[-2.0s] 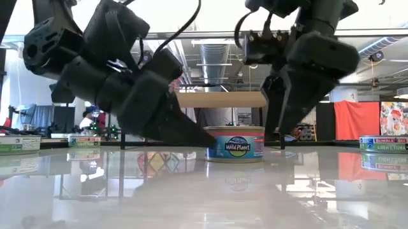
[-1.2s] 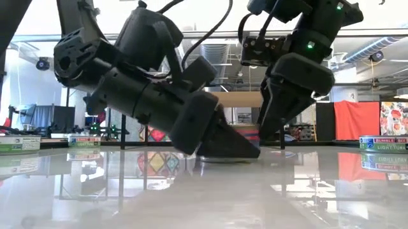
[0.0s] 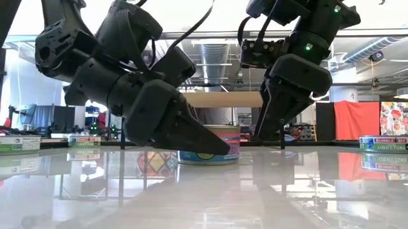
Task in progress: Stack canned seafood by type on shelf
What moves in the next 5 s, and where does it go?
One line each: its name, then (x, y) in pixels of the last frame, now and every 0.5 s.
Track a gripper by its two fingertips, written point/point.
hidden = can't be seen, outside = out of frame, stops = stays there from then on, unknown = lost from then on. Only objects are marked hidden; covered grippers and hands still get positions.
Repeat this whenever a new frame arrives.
blue and pink salmon can: (208, 145) (198, 112) (182, 74) (155, 46) (154, 59) (158, 66) (161, 68) (161, 69) (157, 68) stops
robot's left gripper: (222, 145)/(225, 152) (221, 143)/(221, 148) (195, 73)/(190, 67) (160, 48)/(166, 39) (161, 65)/(163, 58) (168, 75)/(168, 70) (170, 76)/(168, 70) (172, 78)/(169, 73) (168, 75)/(165, 69) (163, 78)/(160, 73) (167, 77)/(164, 70)
robot's right gripper: (264, 136)/(259, 132) (264, 136)/(260, 132) (255, 112)/(252, 113) (188, 33)/(196, 37) (172, 21)/(187, 31) (166, 36)/(175, 43) (161, 49)/(162, 50) (158, 66)/(158, 66) (157, 61)/(157, 61) stops

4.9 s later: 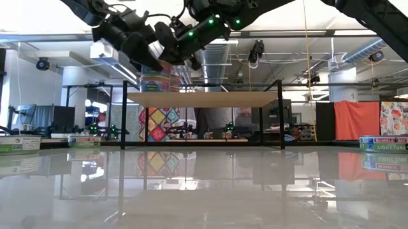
robot's right gripper: (156, 62)/(156, 62) (156, 64)/(157, 64) (160, 69)/(160, 69) (160, 71)/(161, 71) (161, 72)/(161, 72) (161, 72)/(161, 72) (162, 73)/(162, 73) (162, 64)/(162, 64) (159, 69)/(159, 69) (161, 75)/(162, 75) (162, 76)/(163, 76)

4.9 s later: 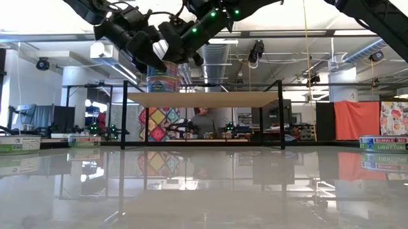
robot's left gripper: (166, 80)/(165, 72) (167, 80)/(166, 73) (163, 79)/(163, 71) (165, 80)/(165, 72) (161, 79)/(162, 72) (151, 84)/(153, 76) (149, 66)/(150, 58) (146, 72)/(148, 63) (145, 68)/(147, 58) (146, 69)/(144, 57) (143, 72)/(141, 58)
robot's right gripper: (162, 76)/(162, 76) (162, 76)/(163, 76) (162, 76)/(162, 76) (163, 76)/(163, 76) (163, 76)/(163, 76) (165, 79)/(166, 79) (163, 72)/(163, 72) (183, 59)/(183, 59) (189, 86)/(189, 86) (179, 83)/(179, 83) (175, 80)/(175, 80)

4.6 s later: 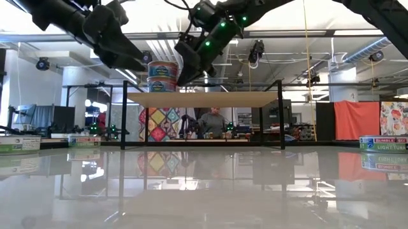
blue and pink salmon can: hidden hidden hidden hidden hidden hidden hidden (381, 149) (335, 147) (292, 146) (255, 145)
robot's left gripper: (145, 70)/(144, 59) (143, 72)/(141, 57) (141, 74)/(141, 61) (159, 53)/(141, 27) (132, 57)/(74, 13) (127, 59)/(59, 11) (129, 63)/(67, 19) (126, 62)/(62, 15) (124, 99)/(65, 64) (175, 123)/(127, 100) (190, 135)/(163, 123)
robot's right gripper: (178, 83)/(178, 83) (177, 79)/(177, 79) (196, 57)/(196, 57) (307, 30)/(307, 30) outside outside outside (360, 124)/(361, 124) (313, 96)/(313, 96) (404, 127)/(404, 127) (287, 125)/(287, 125)

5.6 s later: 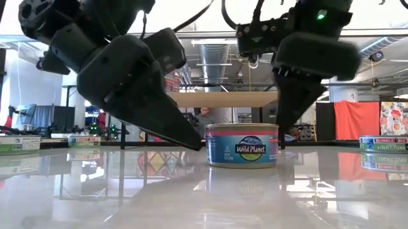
blue and pink salmon can: (242, 146) (230, 144) (228, 146) (224, 141) (220, 126) (200, 87) (171, 32) (164, 28) (161, 43) (161, 51) (161, 54)
robot's left gripper: (199, 148)/(197, 143) (221, 159)/(231, 157) (225, 155)/(233, 156) (223, 149)/(229, 147) (220, 137)/(222, 137) (211, 101)/(208, 87) (175, 43)/(171, 17) (166, 33)/(169, 22) (162, 52)/(165, 42) (161, 63)/(166, 51) (162, 68)/(166, 56)
robot's right gripper: (281, 132)/(281, 132) (271, 131)/(271, 131) (266, 137)/(266, 137) (262, 136)/(262, 136) (257, 135)/(257, 134) (253, 100)/(253, 100) (200, 7)/(200, 7) (189, 28)/(189, 28) (167, 6)/(167, 6) (159, 26)/(159, 26) (156, 37)/(156, 38)

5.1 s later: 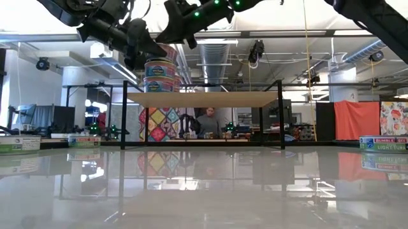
robot's right gripper: (156, 39)/(156, 39) (155, 45)/(155, 45) (155, 47)/(155, 47) (156, 49)/(156, 49) (156, 49)/(156, 50) (156, 50)/(157, 50) (157, 50)/(157, 50) (157, 51)/(157, 51) (158, 52)/(158, 52) (161, 56)/(161, 56) (165, 59)/(165, 59)

